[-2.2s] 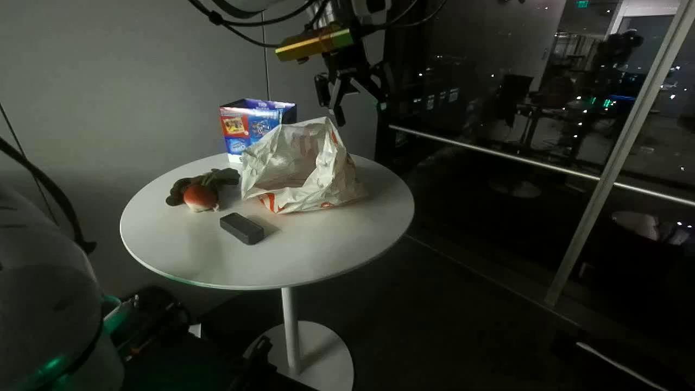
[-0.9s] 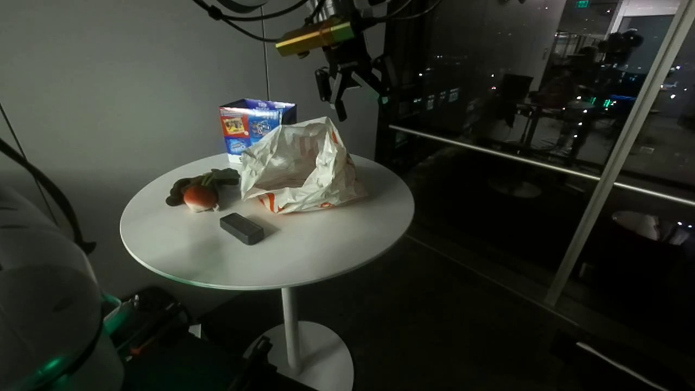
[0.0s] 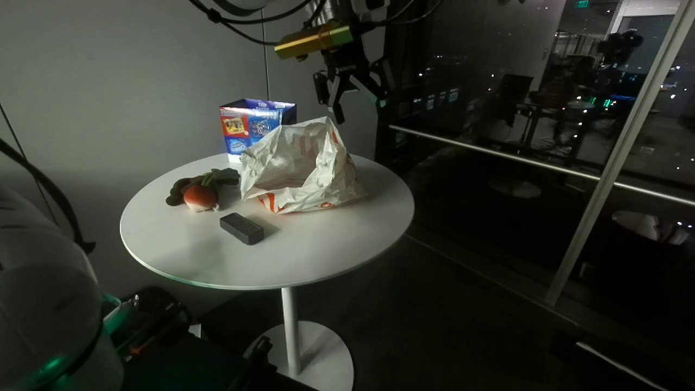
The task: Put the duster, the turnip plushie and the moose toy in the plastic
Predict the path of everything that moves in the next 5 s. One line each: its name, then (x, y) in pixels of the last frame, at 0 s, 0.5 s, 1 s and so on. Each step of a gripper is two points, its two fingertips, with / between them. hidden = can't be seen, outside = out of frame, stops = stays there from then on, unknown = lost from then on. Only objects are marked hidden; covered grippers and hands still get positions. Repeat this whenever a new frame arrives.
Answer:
gripper: (383, 119)/(344, 123) (337, 141)/(303, 147) (327, 146)/(296, 153) (319, 141)/(289, 148) (316, 149)/(288, 157) (309, 152)/(281, 160) (282, 186)/(254, 194) (271, 214)/(241, 222) (264, 218)/(232, 226) (262, 224)/(231, 234) (259, 230)/(232, 242)

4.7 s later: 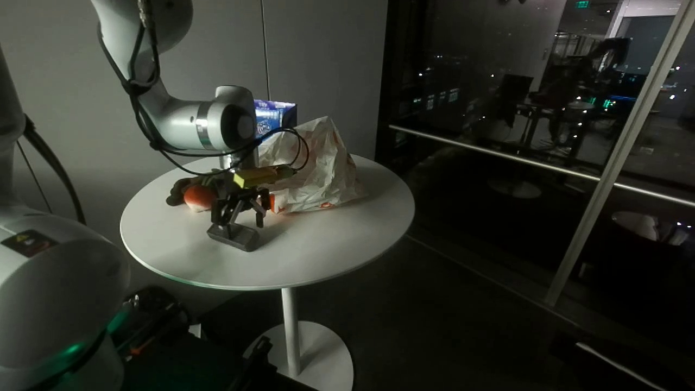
dark grey duster block: (233, 236) (248, 230) (249, 227) (246, 218) (254, 184) (273, 164) (298, 159) (309, 156) hidden hidden hidden
gripper: (260, 227)/(230, 238) (260, 235)/(240, 244) (255, 238)/(246, 242) (251, 232)/(241, 238) (264, 195)/(255, 202) (296, 167)/(286, 174) (317, 170)/(308, 175) (326, 167)/(315, 174) (311, 168)/(289, 178) (290, 175)/(262, 189) (265, 187)/(237, 204)

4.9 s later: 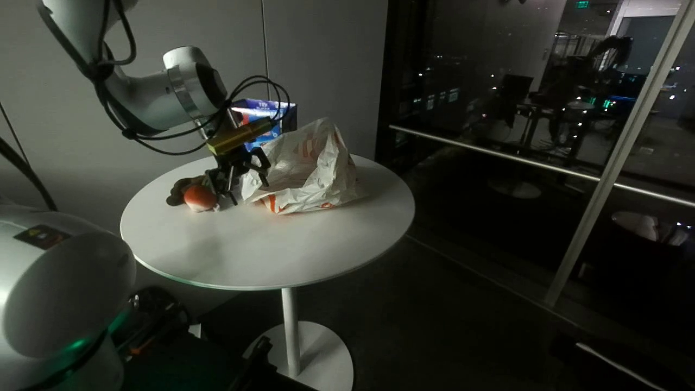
gripper: (266, 186)/(238, 203) (266, 190)/(239, 207) (253, 178)/(234, 193) (222, 147)/(199, 160) (221, 130)/(211, 143) (233, 139)/(229, 155) (217, 157)/(212, 169) (216, 171)/(210, 178) (217, 180)/(211, 185) (223, 186)/(214, 190) (221, 187)/(217, 189)

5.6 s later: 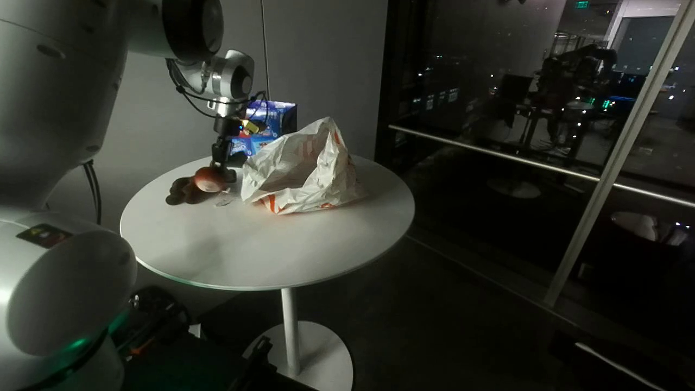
red turnip plushie with green leaves: (216, 175) (223, 141) (225, 137) (243, 143) (269, 150) (292, 157) (292, 157) (292, 156) hidden hidden hidden
gripper: (221, 173)/(219, 174) (229, 138)/(227, 139) (232, 130)/(229, 132) (239, 147)/(235, 150) (271, 163)/(266, 165) (299, 146)/(295, 149) (306, 140)/(303, 143) (295, 150)/(290, 155) (262, 154)/(242, 165) (237, 141)/(209, 155) (226, 140)/(204, 155)

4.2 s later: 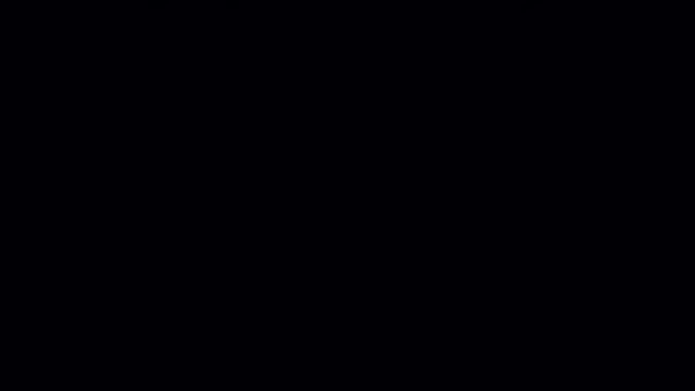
gripper: (254, 147)/(228, 160) (228, 140)/(202, 154) (226, 143)/(205, 158) (224, 152)/(214, 166) (215, 155)/(215, 168) (203, 168)/(209, 178) (199, 179)/(210, 186) (194, 178)/(204, 185) (199, 180)/(203, 183) (203, 176)/(204, 177) (204, 144)/(204, 145)

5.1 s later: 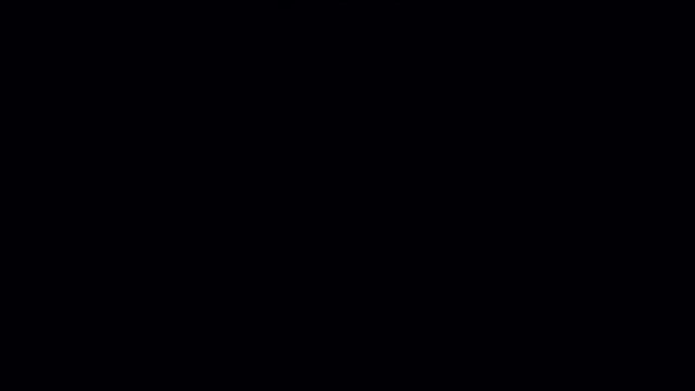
brown moose plush toy: hidden hidden hidden hidden hidden hidden hidden hidden (267, 156) (265, 190) (263, 194)
gripper: (202, 138)/(203, 140) (194, 132)/(192, 133) (192, 148)/(189, 150) (179, 185)/(175, 187) (211, 179)/(207, 181) (269, 143)/(265, 146) (302, 122)/(300, 125) (289, 144)/(287, 146) (267, 147)/(258, 155) (241, 134)/(223, 152) (207, 155)/(182, 168)

